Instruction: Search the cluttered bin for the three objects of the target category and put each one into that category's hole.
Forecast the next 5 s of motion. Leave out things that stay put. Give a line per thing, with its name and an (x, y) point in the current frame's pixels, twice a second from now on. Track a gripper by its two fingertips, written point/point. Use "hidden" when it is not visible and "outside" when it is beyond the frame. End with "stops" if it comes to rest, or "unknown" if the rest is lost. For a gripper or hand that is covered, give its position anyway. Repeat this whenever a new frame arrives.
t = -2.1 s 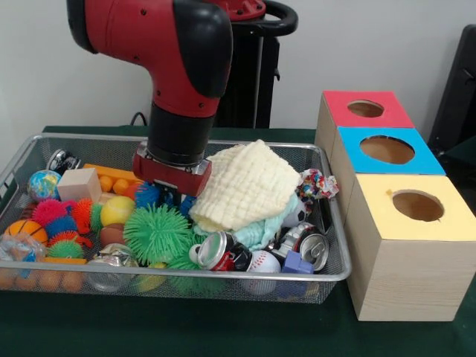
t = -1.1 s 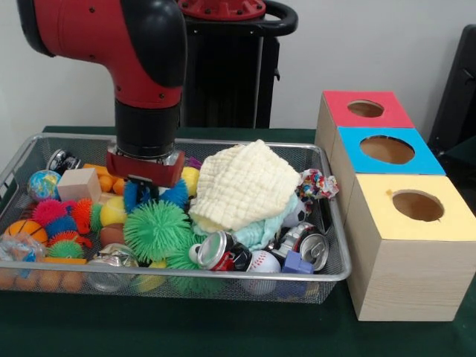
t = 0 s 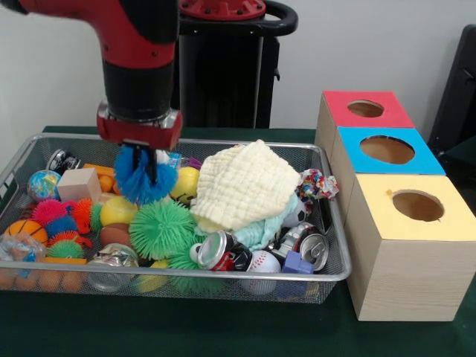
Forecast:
blue spiky ball with eyes: (145, 174) (152, 142) (161, 133) (177, 161) (192, 191) (198, 208) (196, 219) (184, 232) (175, 231) (152, 233) (139, 242)
green spiky ball with eyes: (161, 230) (161, 230) (161, 230) (161, 230) (161, 230) (161, 230) (158, 230) (149, 231) (144, 229) (132, 223) (145, 221)
pale yellow cloth: (245, 187) (245, 187) (245, 187) (245, 187) (245, 187) (246, 188) (247, 188) (244, 189) (242, 190) (238, 191) (237, 192)
crushed gold can: (112, 268) (112, 268) (112, 268) (112, 268) (112, 268) (112, 268) (112, 268) (107, 265) (103, 262) (89, 252) (77, 247)
brown toy football: (121, 238) (121, 238) (121, 238) (121, 238) (121, 238) (121, 238) (120, 238) (108, 238) (101, 237) (83, 231) (84, 226)
gripper: (141, 180)/(141, 180) (147, 145)/(147, 145) (157, 138)/(157, 138) (174, 168)/(174, 168) (193, 201)/(193, 201) (199, 221)/(199, 221) (193, 237)/(193, 237) (170, 259)/(170, 259) (162, 254)/(162, 254) (119, 248)/(119, 248) (95, 245)/(95, 245)

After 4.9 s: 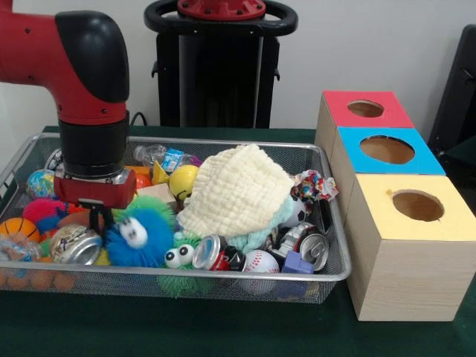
blue spiky ball with eyes: (140, 239) (136, 262) stops
green spiky ball with eyes: (145, 220) (147, 225) (147, 225) (148, 225) (162, 223) (168, 223) (161, 224) stops
pale yellow cloth: (237, 192) (237, 192) (237, 192) (237, 192) (242, 192) stops
crushed gold can: (76, 247) (83, 250) stops
gripper: (101, 246)/(101, 246) (86, 243)/(86, 243) (89, 244)/(89, 244) (95, 243)/(95, 243) (139, 226)/(120, 226) (138, 220)/(110, 218) (143, 206)/(116, 205) (158, 180)/(132, 178) (163, 171)/(136, 169) (174, 170)/(148, 169) (189, 169)/(163, 168)

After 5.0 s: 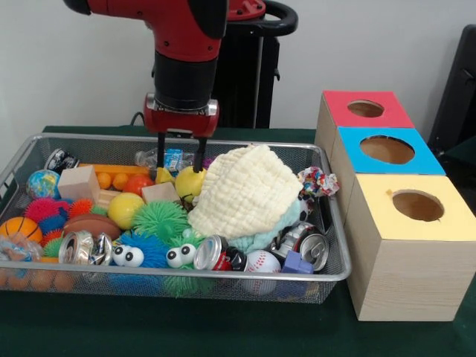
green spiky ball with eyes: (161, 225) (161, 225) (160, 227) (157, 228) (156, 225) (157, 225) (161, 229) (163, 234) (166, 230) (179, 200) (177, 199)
gripper: (190, 170)/(163, 169) (188, 216)/(160, 214) (178, 241)/(150, 239) (167, 241)/(139, 239) (158, 219)/(130, 217) (168, 221)/(141, 220) (175, 243)/(147, 241) (167, 258)/(166, 258) (172, 250)/(172, 250) (182, 202)/(182, 202) (177, 204)/(177, 204)

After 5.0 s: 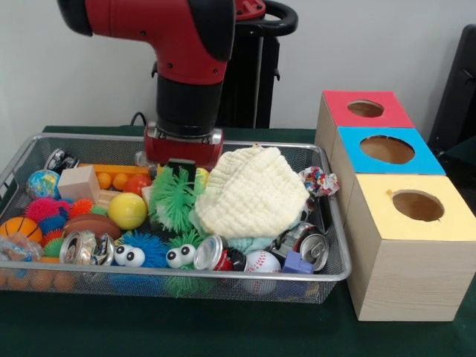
green spiky ball with eyes: (177, 199) (158, 217) (146, 215) (120, 181) (96, 169) (92, 175) (136, 201) (157, 228) (155, 224) stops
gripper: (177, 204)/(177, 204) (154, 230)/(154, 230) (139, 223)/(139, 223) (115, 184)/(115, 184) (91, 170)/(91, 170) (87, 178)/(87, 178) (105, 187)/(75, 184) (108, 188)/(77, 186) (124, 179)/(91, 177) (179, 165)/(146, 164) (219, 161)/(187, 160)

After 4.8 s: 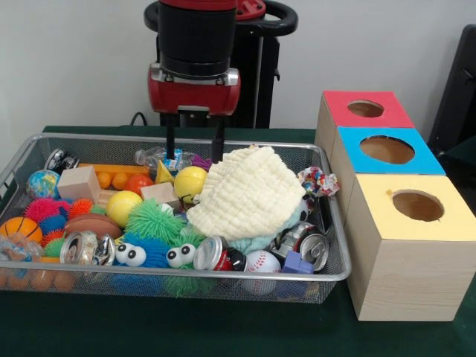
pale yellow cloth: (247, 194) (247, 194) (247, 194) (246, 195) (240, 198) (235, 198) stops
gripper: (209, 161)/(176, 160) (227, 159)/(196, 158) (237, 170)/(207, 170) (249, 204)/(220, 204) (235, 219)/(210, 219) (221, 223)/(221, 223) (216, 170)/(216, 170) (181, 97)/(181, 97) (174, 98)/(143, 92) (170, 114)/(140, 108) (179, 144)/(150, 139)

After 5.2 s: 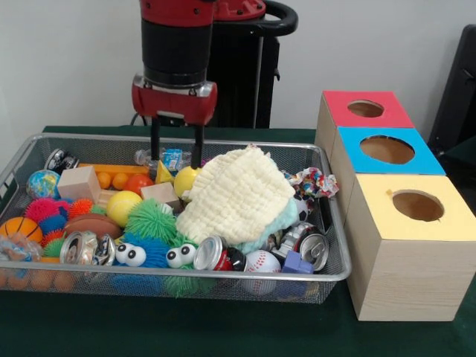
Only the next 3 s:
pale yellow cloth: (236, 196) (236, 196) (234, 201) (230, 205) (235, 201) (224, 163) (189, 134)
gripper: (184, 157)/(154, 153) (207, 198)/(178, 195) (219, 229)/(193, 227) (208, 245)/(186, 243) (199, 241)/(199, 241) (201, 157)/(201, 157) (171, 96)/(171, 96)

